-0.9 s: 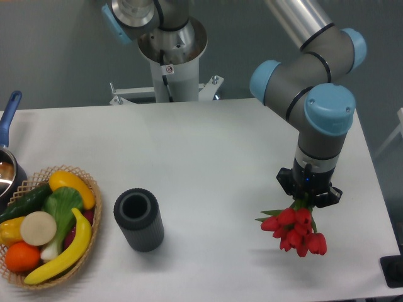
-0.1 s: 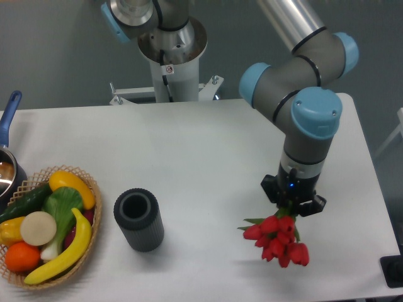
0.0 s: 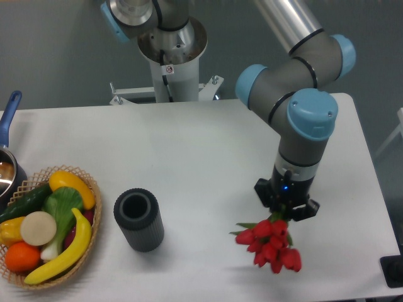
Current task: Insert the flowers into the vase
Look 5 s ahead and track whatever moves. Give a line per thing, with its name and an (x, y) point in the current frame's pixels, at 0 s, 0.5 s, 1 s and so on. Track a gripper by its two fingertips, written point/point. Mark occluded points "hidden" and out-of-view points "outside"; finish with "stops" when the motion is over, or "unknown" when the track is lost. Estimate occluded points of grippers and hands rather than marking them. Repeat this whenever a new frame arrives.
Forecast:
red tulip bouquet: (271, 240) (223, 258) (187, 243) (143, 212) (108, 200) (100, 206) (101, 213) (102, 216) (105, 210) (119, 198) (125, 180)
gripper: (284, 217)/(284, 217) (224, 250)/(224, 250) (191, 241)/(191, 241) (154, 199)/(153, 198) (110, 199)/(108, 197) (112, 207)/(109, 204) (113, 211)/(109, 206) (116, 217)/(109, 208) (120, 217)/(108, 200) (136, 212)/(122, 192) (157, 211)/(134, 183)

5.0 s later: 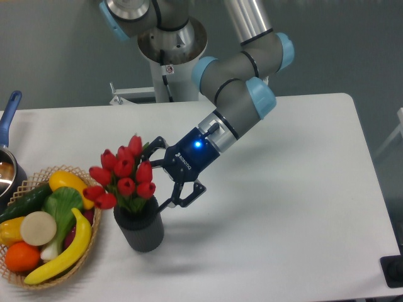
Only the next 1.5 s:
gripper: (157, 211)/(134, 183) (178, 207)/(149, 176) (197, 202)/(167, 173) (236, 197)/(201, 172)

